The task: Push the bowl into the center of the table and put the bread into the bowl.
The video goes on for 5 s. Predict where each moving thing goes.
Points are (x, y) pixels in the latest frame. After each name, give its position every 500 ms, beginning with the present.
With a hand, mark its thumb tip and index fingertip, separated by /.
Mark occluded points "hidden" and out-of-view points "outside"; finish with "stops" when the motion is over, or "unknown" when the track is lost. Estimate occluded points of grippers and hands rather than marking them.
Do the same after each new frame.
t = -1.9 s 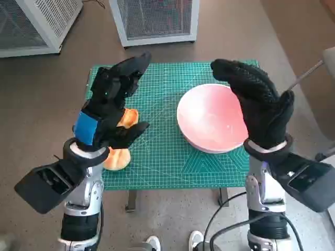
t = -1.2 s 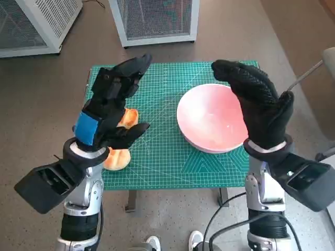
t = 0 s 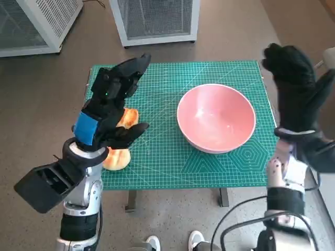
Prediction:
pink bowl: (216, 119) (216, 119) (216, 119) (216, 119) (209, 120) (198, 122) (189, 124) (186, 124) (183, 125) stops
left robot hand: (147, 125)/(149, 55) (146, 124)/(147, 55) (145, 123)/(146, 55) (144, 124)/(143, 56) (142, 125)/(140, 58) (137, 128)/(134, 62) (133, 131)/(129, 65) (128, 131)/(123, 66) (123, 130)/(117, 66) (118, 130)/(111, 66) (108, 114)/(94, 51)
right robot hand: (333, 72)/(280, 48) (331, 81)/(290, 64) (328, 91)/(299, 80) (304, 96)/(278, 89) (286, 95)/(259, 91) (273, 89)/(247, 84) (263, 84)/(237, 80) (266, 73)/(237, 67) (272, 60)/(240, 51) (278, 47)/(243, 36) (295, 64)/(226, 43)

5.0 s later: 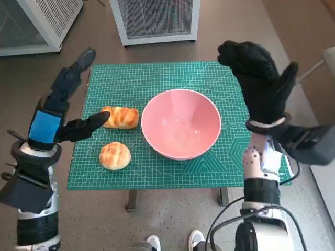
long bread roll: (119, 118) (119, 118) (119, 118) (119, 118) (119, 118) hidden hidden hidden (116, 118) (112, 93) (129, 83)
left robot hand: (108, 114)/(94, 51) (109, 123)/(110, 62) (111, 124)/(118, 71) (113, 124)/(126, 81) (115, 128)/(129, 91) (115, 133)/(127, 100) (115, 134)/(126, 104) (115, 133)/(126, 105) (115, 131)/(126, 107) (109, 106)/(121, 81) (124, 96)/(139, 68)
right robot hand: (295, 64)/(226, 43) (297, 81)/(218, 60) (295, 82)/(217, 61) (293, 84)/(215, 63) (292, 85)/(215, 64) (292, 87)/(216, 66) (294, 88)/(216, 67) (296, 89)/(216, 68) (298, 89)/(217, 68) stops

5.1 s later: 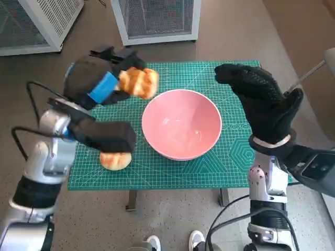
long bread roll: (134, 82) (166, 99) (179, 120) (178, 134) (175, 137) (186, 134) (185, 136) (184, 138) stops
left robot hand: (128, 95)/(143, 66) (158, 111)/(180, 86) (169, 128)/(195, 104) (166, 134)/(196, 98) (159, 135)/(191, 88) (142, 137)/(169, 83) (120, 154)/(143, 99) (98, 172)/(118, 116) (98, 177)/(118, 123) (107, 178)/(127, 131) (113, 174)/(132, 131)
right robot hand: (299, 90)/(217, 68) (298, 93)/(216, 72) (300, 96)/(219, 75) (302, 98)/(222, 76) (302, 98)/(221, 76) (300, 97)/(219, 76) (299, 98)/(218, 77) stops

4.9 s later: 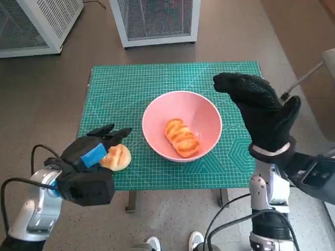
round bread bun: (115, 156) (115, 156) (114, 156) (113, 147) (112, 133) (120, 123) (142, 120) (165, 116) (177, 115) (172, 118) (167, 121)
left robot hand: (112, 174)/(131, 130) (115, 173)/(135, 135) (114, 170)/(132, 144) (113, 161)/(130, 138) (112, 147)/(129, 123) (120, 138)/(138, 113) (140, 134)/(162, 110) (159, 130)/(186, 107) (171, 126)/(198, 99) (172, 122)/(194, 83) (173, 117)/(190, 68)
right robot hand: (297, 97)/(215, 78) (299, 97)/(217, 78) (299, 97)/(217, 78) (298, 97)/(217, 78) (297, 97)/(216, 78) (297, 97)/(216, 78) (299, 98)/(218, 78) (302, 99)/(220, 78) (304, 99)/(222, 78) (305, 99)/(223, 77) (307, 98)/(224, 77)

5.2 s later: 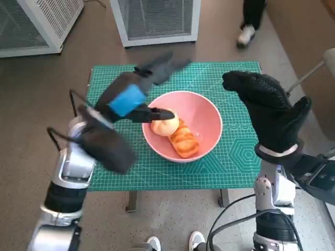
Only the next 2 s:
left robot hand: (173, 116)/(188, 62) (167, 109)/(169, 41) (154, 109)/(157, 38) stops
right robot hand: (307, 98)/(225, 76) (311, 90)/(226, 60) (309, 83)/(224, 49) (305, 81)/(220, 49) (303, 78)/(219, 48)

